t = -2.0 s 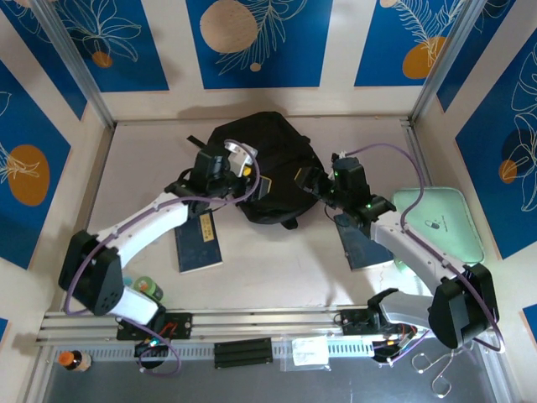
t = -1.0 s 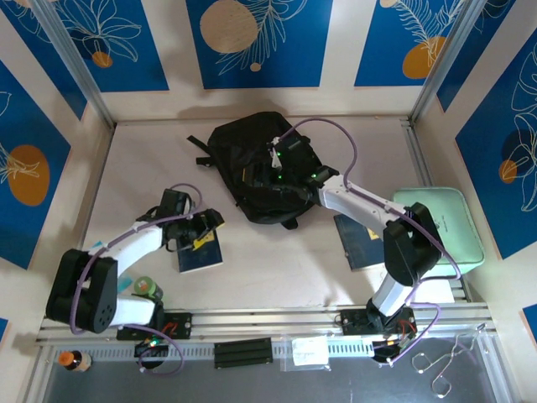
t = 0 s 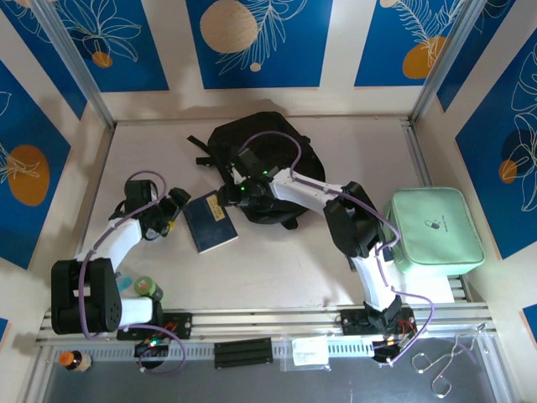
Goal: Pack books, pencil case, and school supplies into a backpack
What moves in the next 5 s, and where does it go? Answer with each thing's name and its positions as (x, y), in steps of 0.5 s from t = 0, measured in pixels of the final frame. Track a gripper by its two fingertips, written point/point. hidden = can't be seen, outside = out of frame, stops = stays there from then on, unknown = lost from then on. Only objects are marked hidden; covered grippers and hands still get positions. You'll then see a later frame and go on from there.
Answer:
dark blue book with yellow label: (209, 222) (209, 222) (210, 220) (212, 217) (214, 214) (215, 212) (209, 211) (209, 199) (224, 171) (235, 162) (245, 157)
left gripper: (190, 199)/(170, 229) (192, 218)/(172, 239) (194, 218)/(176, 236) (196, 215)/(181, 230) (198, 211)/(185, 224) (203, 207)/(191, 217) (201, 209)/(192, 217) (202, 201)/(197, 205) (218, 176)/(214, 181) (229, 168)/(225, 174) (239, 165)/(235, 172)
right gripper: (218, 196)/(221, 202) (219, 201)/(224, 208) (220, 202)/(225, 210) (221, 202)/(225, 211) (222, 203)/(226, 211) (223, 203)/(226, 212) (222, 203)/(226, 211) (232, 195)/(240, 207) (258, 180)/(277, 201) (263, 174)/(281, 194) (263, 169)/(278, 186)

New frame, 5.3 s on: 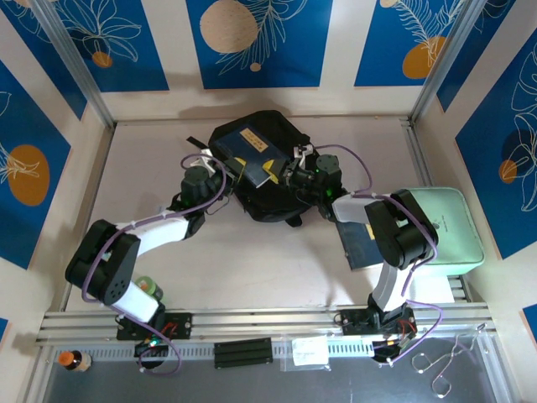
dark blue book with yellow label: (251, 154) (292, 156) (324, 160) (336, 159) (337, 162) (341, 160) (349, 172) (323, 185) (294, 182) (282, 175) (274, 172)
left gripper: (245, 163)/(241, 170) (270, 174)/(267, 183) (289, 200)/(283, 208) (292, 212)/(281, 220) (288, 207)/(279, 213) (286, 200)/(277, 207) (276, 173)/(270, 179) (273, 165)/(269, 170) (273, 169)/(269, 174) stops
right gripper: (263, 166)/(275, 181) (301, 167)/(307, 175) (330, 170)/(334, 175) (340, 170)/(344, 175) (341, 174)/(345, 179) (345, 172)/(349, 177) (350, 184)/(354, 189) (330, 194)/(335, 200) (306, 189)/(311, 196) (295, 182)/(303, 192) (287, 181)/(298, 195)

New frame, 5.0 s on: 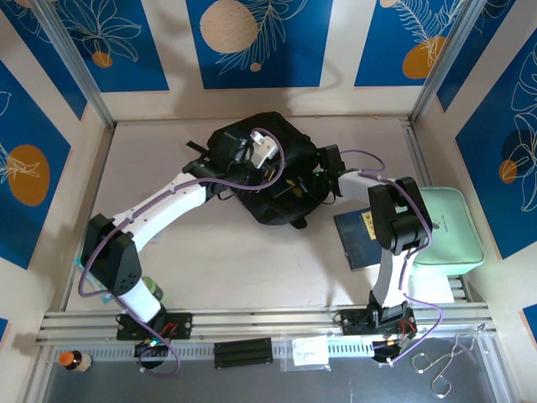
black backpack: (268, 166) (268, 166) (264, 170) (253, 179) stops
dark blue book with yellow label: (274, 172) (271, 172) (266, 173) (255, 176) hidden hidden hidden hidden hidden hidden hidden
dark blue book with yellow label: (363, 238) (363, 238) (363, 238) (363, 238) (363, 238) (349, 212) (346, 205) (342, 207) (337, 209) stops
left gripper: (271, 172)/(267, 177) (269, 172)/(265, 177) (256, 177)/(251, 182) (234, 188)/(230, 194) (252, 185)/(246, 196) (287, 173)/(283, 182) (324, 186)/(322, 193) (332, 195)/(329, 202) (332, 201)/(330, 207) (328, 204)/(324, 210) (326, 203)/(319, 211)
right gripper: (287, 181)/(298, 195) (284, 179)/(296, 194) (294, 179)/(303, 190) (319, 188)/(324, 194) (331, 206)/(336, 211) (324, 185)/(329, 191) (334, 178)/(339, 185) (338, 186)/(343, 195) (338, 195)/(345, 208) (336, 201)/(344, 211) (335, 202)/(343, 212)

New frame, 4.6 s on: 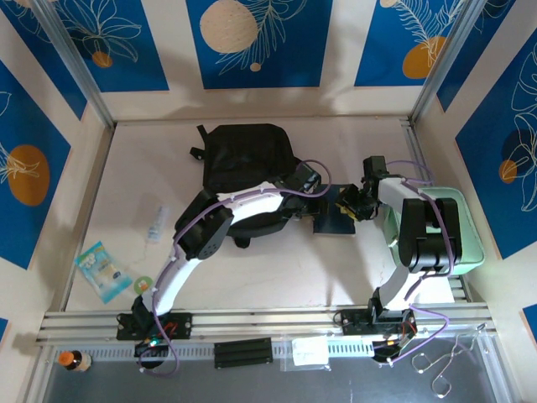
dark blue book with yellow label: (334, 209) (333, 209) (333, 209) (334, 208) (334, 205) (332, 202) (306, 171) (277, 151) (271, 140) (270, 142) (282, 154)
left gripper: (327, 204)/(323, 211) (326, 202)/(318, 212) (325, 202)/(314, 213) (325, 202)/(312, 212) (325, 201)/(313, 209) (323, 199)/(316, 205) (298, 172)/(294, 179) (272, 157)/(269, 163) (266, 150)/(263, 156) (267, 151)/(262, 159) (271, 167)/(263, 179)
right gripper: (336, 202)/(343, 212) (335, 201)/(343, 212) (338, 202)/(349, 215) (344, 205)/(357, 219) (345, 205)/(356, 218) (343, 202)/(354, 216) (337, 186)/(348, 203) (306, 169)/(311, 188) (288, 161)/(289, 182) (283, 155)/(284, 173) (293, 162)/(297, 173)

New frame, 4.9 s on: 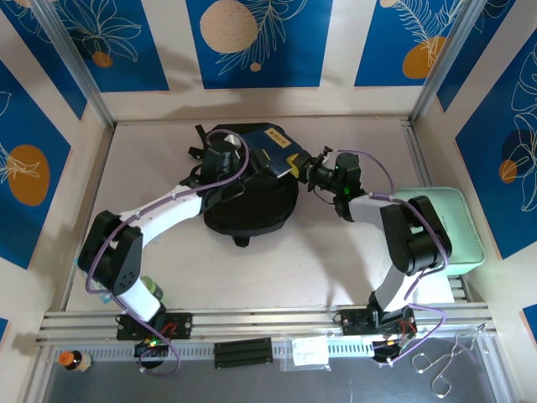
black backpack: (249, 179) (251, 179) (256, 179) (259, 178) stops
dark blue book with yellow label: (276, 151) (305, 163) (327, 169) (336, 170) (341, 170) (347, 170) (335, 182) (313, 192) (291, 191) (272, 182) (264, 176)
left gripper: (269, 160)/(260, 172) (280, 197)/(275, 205) (298, 204)/(295, 210) (307, 200)/(303, 207) (306, 203)/(302, 210) (305, 207)/(300, 212) (292, 170)/(288, 176) (291, 154)/(287, 161) (294, 153)/(291, 159) stops
right gripper: (287, 160)/(292, 172) (315, 172)/(320, 179) (334, 177)/(338, 182) (342, 177)/(346, 182) (348, 178)/(352, 183) (353, 178)/(357, 183) (344, 190)/(348, 196) (324, 198)/(329, 204) (302, 195)/(308, 201) (285, 186)/(290, 192) (276, 179)/(284, 191)

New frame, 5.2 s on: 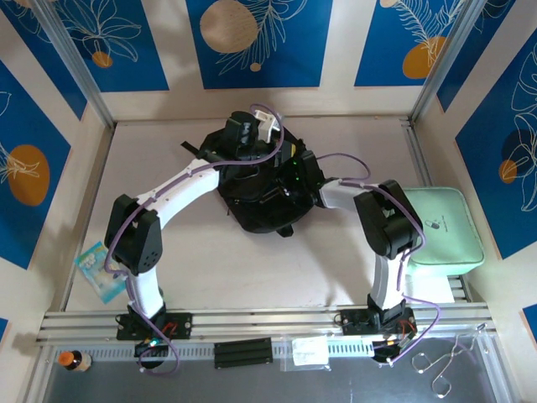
left gripper: (294, 149)/(291, 155) (294, 155)/(291, 162) (260, 167)/(257, 176) (241, 173)/(236, 181) (227, 177)/(220, 185) (227, 177)/(220, 184) (225, 175)/(220, 181) (221, 172)/(216, 178) (226, 171)/(221, 177) stops
right gripper: (275, 177)/(285, 192) (299, 178)/(311, 197) (322, 183)/(328, 191) (317, 189)/(323, 197) (312, 195)/(318, 203) (309, 200)/(316, 208) (304, 196)/(311, 201) (296, 171)/(301, 177) (274, 182)/(278, 190) (259, 190)/(263, 198) (245, 197)/(249, 205)

